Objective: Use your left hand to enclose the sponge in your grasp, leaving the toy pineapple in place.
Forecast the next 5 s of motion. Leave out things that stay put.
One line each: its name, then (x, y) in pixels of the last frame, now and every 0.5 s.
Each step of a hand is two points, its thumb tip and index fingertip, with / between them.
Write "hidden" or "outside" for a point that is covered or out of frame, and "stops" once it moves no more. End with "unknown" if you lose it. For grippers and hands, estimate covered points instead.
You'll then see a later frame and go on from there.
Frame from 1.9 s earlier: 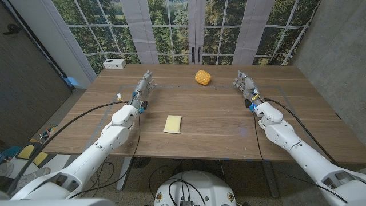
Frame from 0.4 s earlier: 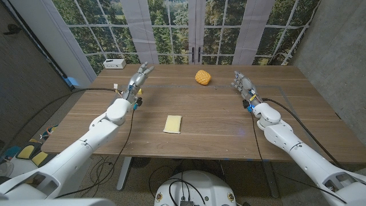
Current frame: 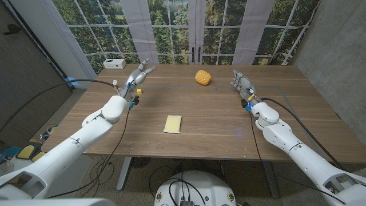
left robot hand: (156, 67)/(149, 59) (158, 66)/(151, 54) (162, 68)/(156, 51) (167, 73)/(164, 54) (172, 77)/(171, 57) (177, 82)/(179, 60) (181, 89)/(185, 68) (180, 96)/(185, 75) (179, 101)/(182, 83) (176, 105)/(180, 89) (175, 110)/(179, 95)

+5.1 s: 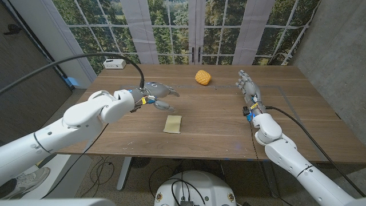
left robot hand: (175, 111)/(179, 96) (175, 115)/(178, 100) (174, 118)/(177, 103) (172, 120)/(176, 105) (172, 123)/(176, 107) (171, 127)/(176, 110) (171, 130)/(174, 114) (172, 133)/(175, 116) (173, 134)/(175, 118) (173, 133)/(175, 118) (171, 129)/(175, 119)
right robot hand: (241, 74)/(240, 71) (241, 74)/(240, 71) (241, 76)/(240, 72) (241, 77)/(240, 74) (242, 79)/(240, 75) (243, 80)/(241, 77) (244, 80)/(242, 77) (244, 80)/(242, 77) (244, 81)/(243, 77) stops

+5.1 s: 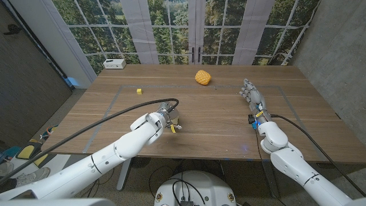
pale yellow sponge: (170, 120) (169, 112) (167, 104) (163, 95) (159, 90) (153, 88) (146, 87) (141, 85) (139, 82) hidden hidden
left robot hand: (171, 129)/(176, 119) (168, 120)/(173, 111) (166, 111)/(170, 102) (162, 102)/(166, 94) (157, 97)/(161, 88) (151, 95)/(156, 85) (145, 92)/(149, 83) (140, 90)/(143, 81) (137, 86)/(140, 78) stops
right robot hand: (246, 83)/(245, 80) (246, 82)/(244, 79) (245, 81)/(243, 78) (241, 79)/(239, 76) (237, 75)/(235, 72) (235, 72)/(232, 69) (233, 70)/(231, 67) (232, 70)/(229, 66) (228, 70)/(226, 67) (226, 69)/(224, 65) (225, 68)/(222, 65)

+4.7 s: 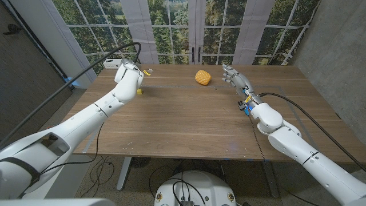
left robot hand: (134, 84)/(138, 76) (135, 86)/(138, 78) (137, 87)/(138, 80) (137, 89)/(137, 81) (138, 90)/(137, 83) (138, 91)/(136, 84) (139, 92)/(136, 84) (138, 93)/(134, 85) (136, 94)/(132, 86) stops

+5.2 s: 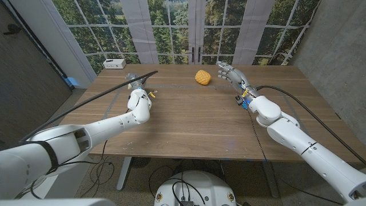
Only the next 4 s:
pale yellow sponge: (133, 86) hidden hidden (143, 78) (148, 75) (152, 73) stops
left robot hand: (136, 90)/(131, 84) (137, 88)/(133, 81) (138, 86)/(137, 78) (142, 83)/(142, 75) (148, 80)/(148, 72) (152, 77)/(151, 70) (154, 77)/(152, 69) stops

